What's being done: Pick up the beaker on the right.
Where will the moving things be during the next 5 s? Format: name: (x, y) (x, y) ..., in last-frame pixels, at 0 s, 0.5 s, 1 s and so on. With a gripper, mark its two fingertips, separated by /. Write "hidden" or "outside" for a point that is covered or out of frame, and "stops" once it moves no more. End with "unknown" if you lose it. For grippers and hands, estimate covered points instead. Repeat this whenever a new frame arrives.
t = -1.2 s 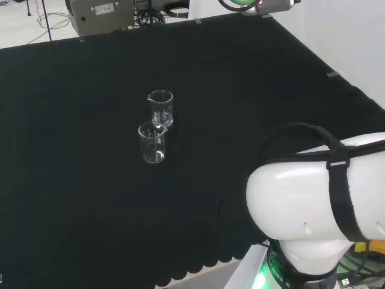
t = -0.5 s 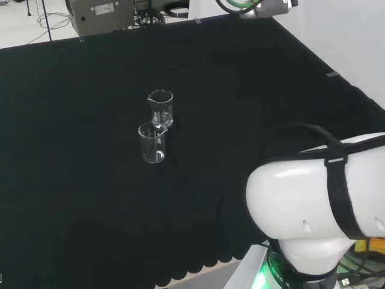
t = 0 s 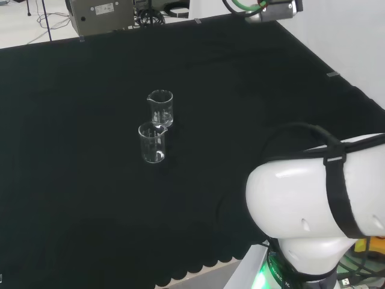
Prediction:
robot gripper: outside (198, 7)/(206, 0) (188, 42)/(197, 17) (186, 78)/(192, 50) (181, 77)/(186, 48) (170, 91)/(172, 65) (164, 101)/(165, 75) (165, 105)/(165, 79) (166, 109)/(164, 83) (166, 112)/(165, 85) (166, 113)/(165, 85)

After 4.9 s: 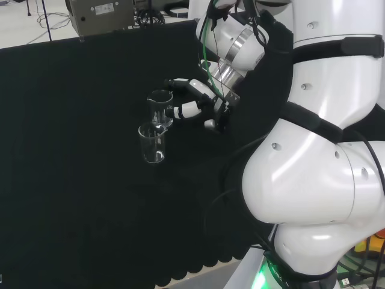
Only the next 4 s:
clear glass beaker: (161, 108) (161, 108) (161, 108) (161, 108) (161, 108) (160, 108) (159, 108) (160, 101) (161, 94)
robot gripper: (167, 113)/(165, 85) (164, 113)/(163, 85) (160, 114)/(160, 86) (160, 113)/(159, 87) (156, 114)/(155, 88) (154, 114)/(154, 92) (151, 115)/(152, 97) (150, 109)/(153, 92) (151, 102)/(153, 85)

